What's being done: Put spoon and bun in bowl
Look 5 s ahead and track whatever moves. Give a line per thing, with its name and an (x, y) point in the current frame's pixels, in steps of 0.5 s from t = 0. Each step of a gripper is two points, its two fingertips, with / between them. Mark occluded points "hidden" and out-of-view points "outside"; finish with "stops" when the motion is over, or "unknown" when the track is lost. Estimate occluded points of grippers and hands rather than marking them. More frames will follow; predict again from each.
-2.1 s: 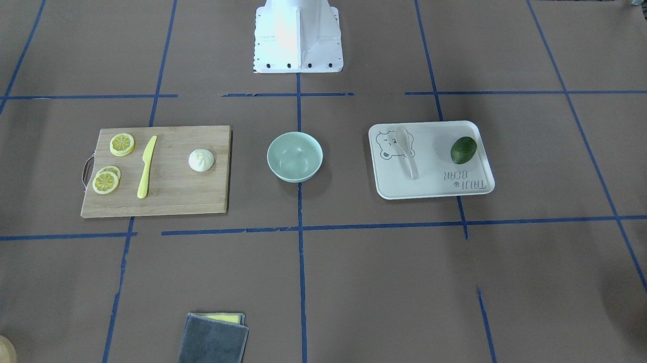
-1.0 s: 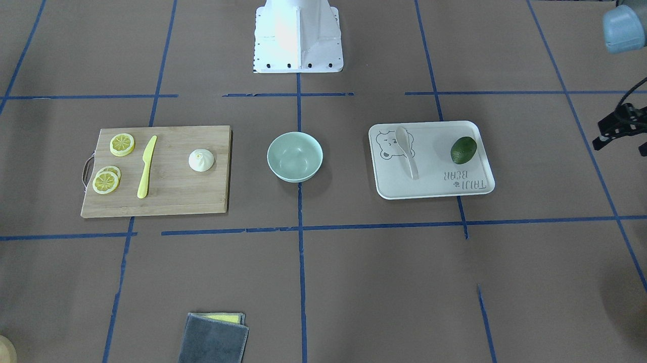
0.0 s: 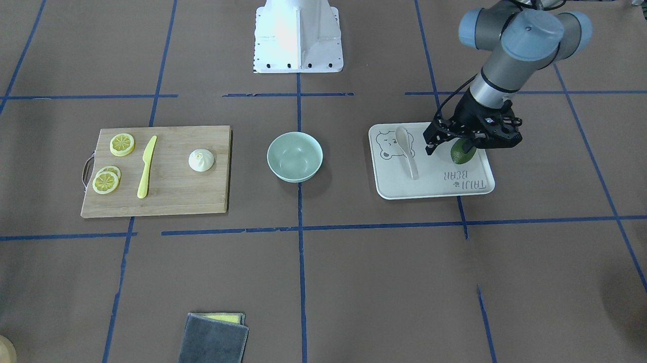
white spoon: (406, 150) (406, 150) (406, 150) (406, 150) (402, 149) (391, 147) (379, 145) (362, 144) (331, 146) (307, 148) (300, 150)
robot's left gripper: (462, 154)/(428, 155) (435, 159)/(404, 162) (425, 162)/(398, 165) (419, 162)/(398, 165) (411, 163)/(402, 164) (407, 160)/(402, 161) (394, 163)/(388, 163) (353, 160)/(348, 161) (319, 167)/(314, 168) (305, 163)/(299, 164) (296, 170)/(290, 171)
robot's right gripper: outside outside outside outside (22, 145)/outside (73, 148)/(26, 151) (148, 151)/(105, 153) (183, 159)/(143, 160) (196, 163)/(157, 164) (207, 166)/(169, 168) (209, 167)/(175, 169)

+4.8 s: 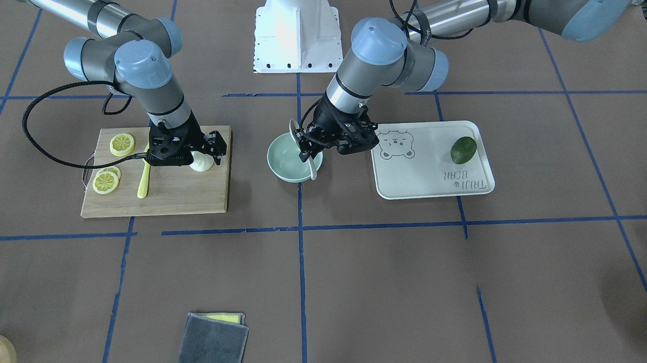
white spoon: (302, 148) (297, 152) (294, 157) (295, 163) (296, 168) stops
round white bun: (201, 159) (202, 160) (207, 160) (218, 160) (228, 160) (254, 158) (284, 155) (294, 154) (300, 153) stops
robot's left gripper: (298, 167)/(292, 168) (296, 171)/(290, 172) (297, 172)/(291, 173) (308, 167)/(283, 173) (335, 169)/(301, 174) (403, 164)/(366, 167) (471, 177)/(431, 179) (521, 187)/(478, 187) (583, 193)/(535, 191) outside/(629, 182) outside
robot's right gripper: (209, 167)/(173, 168) (203, 169)/(183, 170) (196, 169)/(192, 169) (197, 167)/(194, 168) (212, 169)/(209, 169) (256, 163)/(253, 164) (289, 159)/(286, 160) (303, 152)/(280, 158) (285, 150)/(244, 157) (172, 167)/(120, 175) (25, 175)/outside

